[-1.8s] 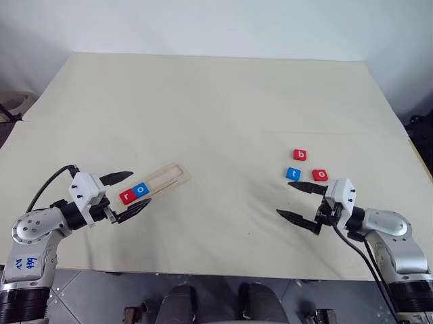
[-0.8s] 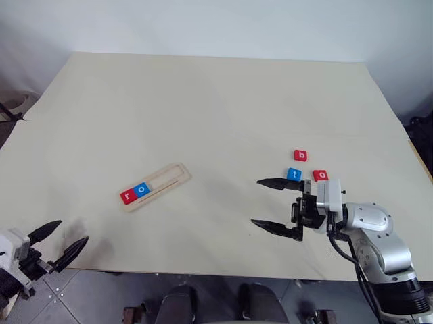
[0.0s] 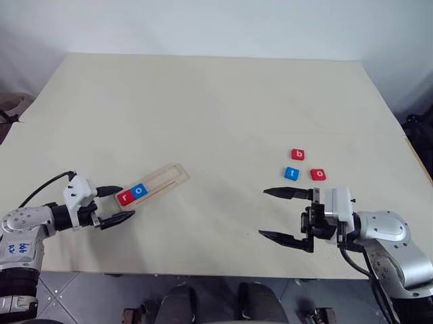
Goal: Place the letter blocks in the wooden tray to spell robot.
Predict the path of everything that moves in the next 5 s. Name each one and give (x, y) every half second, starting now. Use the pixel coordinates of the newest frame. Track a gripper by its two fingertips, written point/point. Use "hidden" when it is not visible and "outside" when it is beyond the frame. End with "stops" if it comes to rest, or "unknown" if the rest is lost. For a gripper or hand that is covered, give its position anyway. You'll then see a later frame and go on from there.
wooden tray: (152, 188) (177, 186) (210, 184) (239, 203) (245, 206) (244, 206) (245, 206) (246, 206) (244, 205) stops
red r block: (125, 198) (150, 192) (183, 186) (211, 199) (218, 202) (217, 202) (218, 202) (219, 202) (216, 202) (214, 202) (212, 202)
blue o block: (139, 191) (163, 187) (197, 184) (225, 200) (231, 203) (231, 202) (231, 202) (232, 202) (230, 202) (228, 202) (226, 202)
left gripper: (124, 188)/(135, 211) (149, 182)/(158, 206) (183, 176)/(189, 201) (213, 189)/(214, 215) (205, 183)/(206, 212) (185, 171)/(188, 201) (187, 173)/(192, 204) (189, 176)/(196, 207) (189, 175)/(196, 207) (188, 174)/(195, 207) (185, 176)/(194, 208)
right gripper: (263, 191)/(258, 231) (273, 191)/(265, 229) (288, 196)/(277, 232) (317, 212)/(299, 245) (348, 219)/(323, 246) (374, 220)/(343, 238) (354, 196)/(324, 208) (334, 171)/(305, 177) (324, 165)/(298, 170) (312, 155)/(288, 159) (305, 151)/(288, 154)

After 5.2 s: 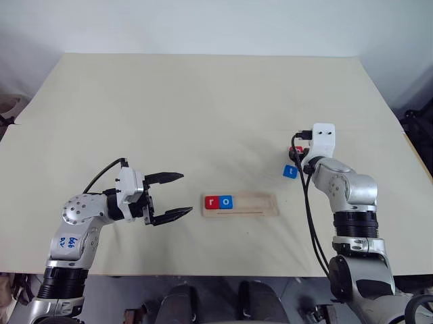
red b block: (296, 152) (310, 165) (303, 203) (305, 205) (304, 205) (306, 206) (305, 205) (290, 198) (255, 198) (244, 201) (244, 202)
left gripper: (184, 176)/(193, 208) (189, 174)/(196, 207) (193, 175)/(198, 207) (190, 175)/(196, 207) (189, 183)/(194, 217) (189, 184)/(194, 219) (190, 186)/(195, 223) (192, 186)/(196, 223) (194, 189)/(198, 224) stops
right gripper: (302, 151)/(290, 153) (316, 164)/(304, 166) (313, 200)/(297, 203) (331, 194)/(311, 211) (349, 203)/(337, 229) (316, 195)/(316, 224) (303, 196)/(305, 215) (289, 190)/(291, 206) (254, 191)/(256, 206) (244, 190)/(247, 209) (246, 185)/(251, 211)

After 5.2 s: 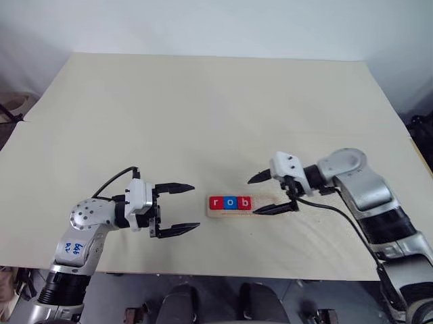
red o block: hidden (323, 175) (323, 175) (323, 175) (324, 176) (323, 176) (321, 174) (321, 171) (318, 181) (313, 194) (309, 207)
left gripper: (195, 188)/(200, 223) (193, 186)/(199, 220) (192, 179)/(198, 211) (193, 177)/(199, 209) (194, 176)/(201, 208) (195, 176)/(201, 208) (196, 177)/(203, 210) (197, 177)/(203, 209) (196, 178)/(202, 210) stops
right gripper: (248, 183)/(252, 212) (304, 179)/(294, 207) (365, 206)/(337, 223) (359, 196)/(330, 207) (339, 174)/(311, 182) (335, 171)/(308, 177) (329, 171)/(312, 175) (329, 171)/(314, 173) (333, 178)/(320, 187) (339, 186)/(326, 204) (344, 195)/(332, 222)

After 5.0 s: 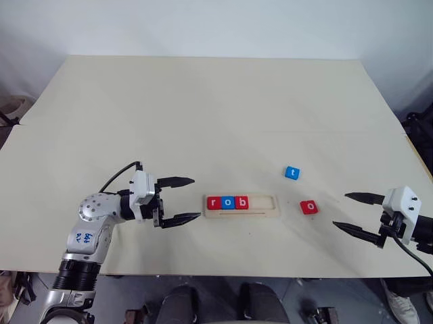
red o block: (309, 207) (308, 208) (307, 209) (280, 198) (260, 198) (260, 200) (258, 200) (258, 200) (258, 200) (258, 202) (256, 206)
right gripper: (344, 195)/(332, 222) (326, 198)/(322, 220) (308, 202)/(310, 217) (281, 191)/(282, 206) (261, 191)/(263, 206) (260, 187)/(263, 212) (265, 186)/(266, 198) (260, 193)/(261, 196) (259, 192)/(260, 194) (259, 191)/(260, 193) (255, 197)/(256, 200)

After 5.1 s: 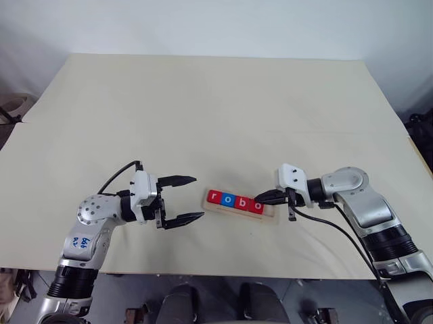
right gripper: (254, 198)/(255, 201) (256, 201)/(256, 204) (257, 205)/(258, 208) (258, 207)/(259, 210) (259, 226)/(260, 228) (262, 225)/(263, 228) (265, 221)/(265, 223) (294, 216)/(292, 223) (361, 213)/(333, 227) (337, 195)/(310, 204) (313, 177)/(287, 181)

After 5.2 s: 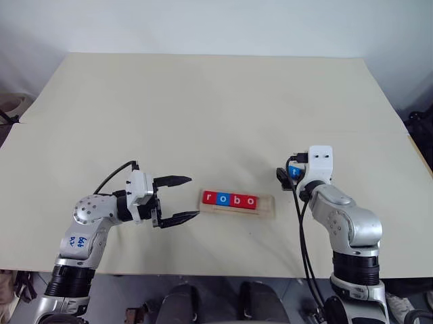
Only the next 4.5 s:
blue t block: (294, 172) (294, 171) (301, 198) (302, 203) (302, 204) (301, 204) (300, 203) (288, 200) (269, 198) (265, 202)
left gripper: (192, 180)/(200, 212) (192, 178)/(200, 210) (196, 179)/(203, 211) (197, 180)/(204, 213) (195, 180)/(202, 213) (197, 185)/(201, 220) stops
right gripper: (304, 170)/(278, 171) (300, 171)/(287, 173) (309, 198)/(294, 200) (319, 194)/(291, 200) (336, 195)/(322, 221) (316, 192)/(314, 221) (300, 194)/(302, 217) (284, 193)/(285, 208) (264, 191)/(265, 206) (261, 195)/(261, 210)

